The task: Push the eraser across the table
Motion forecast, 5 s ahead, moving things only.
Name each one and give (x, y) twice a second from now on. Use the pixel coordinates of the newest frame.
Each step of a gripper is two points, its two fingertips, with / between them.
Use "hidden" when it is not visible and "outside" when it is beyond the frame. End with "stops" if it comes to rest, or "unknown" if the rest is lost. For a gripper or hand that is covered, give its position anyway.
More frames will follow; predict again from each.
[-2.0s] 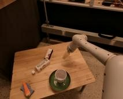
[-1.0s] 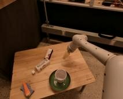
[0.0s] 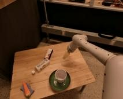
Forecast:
robot's right gripper: (67, 50)/(64, 58) (66, 48)/(63, 57) (55, 46)/(54, 53) (47, 49)/(47, 50) (49, 49)/(49, 50) (47, 50)/(47, 50) (46, 52)/(46, 52) (45, 53)/(45, 53) stops

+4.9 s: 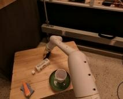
black and white eraser: (47, 54) (47, 54) (49, 55) (50, 55) (52, 55) stops
robot's right gripper: (45, 53)/(44, 53) (44, 53)/(44, 53) (45, 52)/(44, 54) (48, 50)/(46, 56) (56, 54)/(56, 56) (63, 56)/(63, 56) (59, 53)/(59, 54) (50, 51)/(50, 51) (49, 53)/(49, 53) (49, 53)/(49, 53) (48, 53)/(48, 53)

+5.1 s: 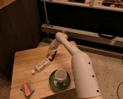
black and white eraser: (52, 55) (52, 55) (57, 57) (60, 58) (65, 60) (69, 61) stops
robot's right gripper: (48, 53)/(48, 53) (49, 53)/(49, 54) (54, 56)/(54, 56) (56, 57)/(56, 57) (63, 58)/(63, 58) (69, 59)/(69, 60) (71, 59)/(71, 59) (74, 61)/(74, 61) (74, 61)/(74, 62) stops

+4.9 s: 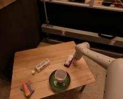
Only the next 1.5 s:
black and white eraser: (69, 61) (69, 61) (66, 61) (53, 60)
robot's right gripper: (74, 62)/(74, 62) (73, 61)/(73, 62) (67, 61)/(67, 61) (56, 59)/(56, 59)

